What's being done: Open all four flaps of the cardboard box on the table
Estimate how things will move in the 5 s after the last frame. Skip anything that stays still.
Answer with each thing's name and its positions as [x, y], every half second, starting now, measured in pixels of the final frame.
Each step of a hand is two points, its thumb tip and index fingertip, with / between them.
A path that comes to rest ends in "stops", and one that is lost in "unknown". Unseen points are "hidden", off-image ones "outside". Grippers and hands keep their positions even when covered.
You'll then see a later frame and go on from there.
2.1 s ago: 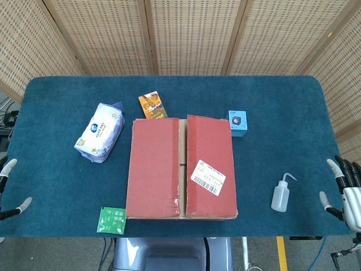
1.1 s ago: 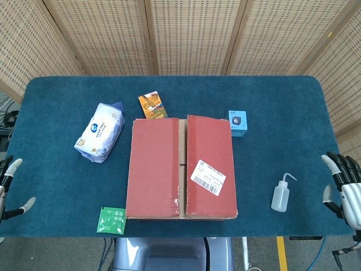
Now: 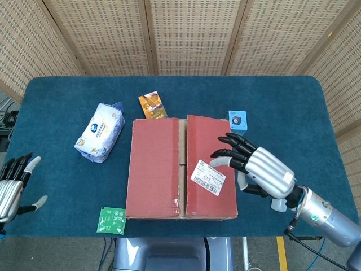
left robot hand: [46, 196]/[40, 158] [46, 195]/[39, 156] [47, 195]/[40, 156] [48, 194]/[41, 157] [48, 195]/[42, 157] [49, 195]/[43, 157] [48, 195]/[43, 157] [50, 195]/[44, 156] [49, 195]/[44, 157] [49, 195]/[44, 157] [52, 192]/[50, 154]
right robot hand: [241, 172]/[211, 164] [203, 180]/[180, 176] [197, 182]/[178, 179] [195, 187]/[177, 183] [194, 187]/[179, 183] [197, 185]/[185, 183] [202, 184]/[192, 182] [216, 176]/[205, 173] [238, 165]/[225, 159] [260, 159]/[249, 152] [274, 157]/[261, 145]

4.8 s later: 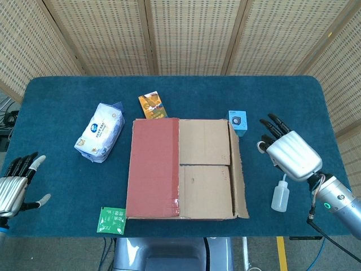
left robot hand: [50, 195]/[45, 156] [57, 187]/[60, 150] [84, 171]/[103, 146] [125, 169]/[152, 158] [164, 177]/[186, 168] [174, 178]/[192, 172] [173, 177]/[184, 176] [170, 176]/[180, 176] [164, 172]/[172, 171] [150, 171]/[158, 169] [129, 163]/[138, 160]
right robot hand: [272, 158]/[262, 152] [277, 156]/[260, 137] [293, 161]/[280, 135] [298, 166]/[288, 139] [305, 166]/[295, 139] [309, 167]/[300, 139] [308, 166]/[299, 139] [308, 166]/[299, 139] [307, 165]/[298, 137] [305, 165]/[297, 138] [302, 164]/[293, 138]

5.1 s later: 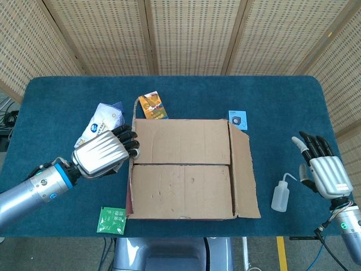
red cardboard box: [191, 168] [169, 167] [173, 170] [174, 171] [174, 171] [174, 171] [174, 171] [174, 170] [174, 170] [174, 167] [175, 157]
left robot hand: [125, 161]/[134, 158] [90, 158]/[102, 152] [92, 164]/[110, 142] [118, 165]/[136, 132] [136, 166]/[153, 131] [145, 167]/[162, 132] [149, 167]/[166, 133] [149, 163]/[164, 128] [143, 146]/[156, 105] [141, 118]/[150, 77] [146, 100]/[154, 60]
right robot hand: [302, 164]/[293, 138] [298, 164]/[288, 138] [297, 166]/[287, 139] [299, 166]/[288, 139] [301, 166]/[291, 139] [304, 166]/[295, 139] [306, 166]/[298, 139] [309, 166]/[301, 139] [308, 166]/[299, 138] [309, 165]/[301, 138] [314, 166]/[306, 139]

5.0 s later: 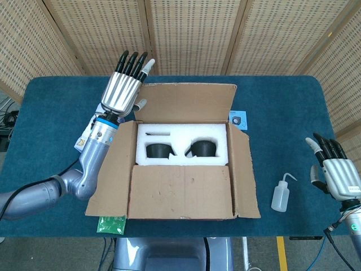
red cardboard box: [175, 157] [175, 165] [175, 165] [175, 164] [175, 164] [175, 164] [175, 164] [175, 164] [175, 165] [175, 174] [175, 178]
left robot hand: [146, 100]/[154, 60] [149, 106]/[157, 70] [149, 132]/[151, 119] [150, 159]/[151, 151] [151, 169]/[152, 161] [154, 172]/[154, 164] [154, 173]/[156, 166] [149, 182]/[155, 174] [144, 204]/[156, 198] [133, 238]/[148, 231] [127, 226]/[141, 217]

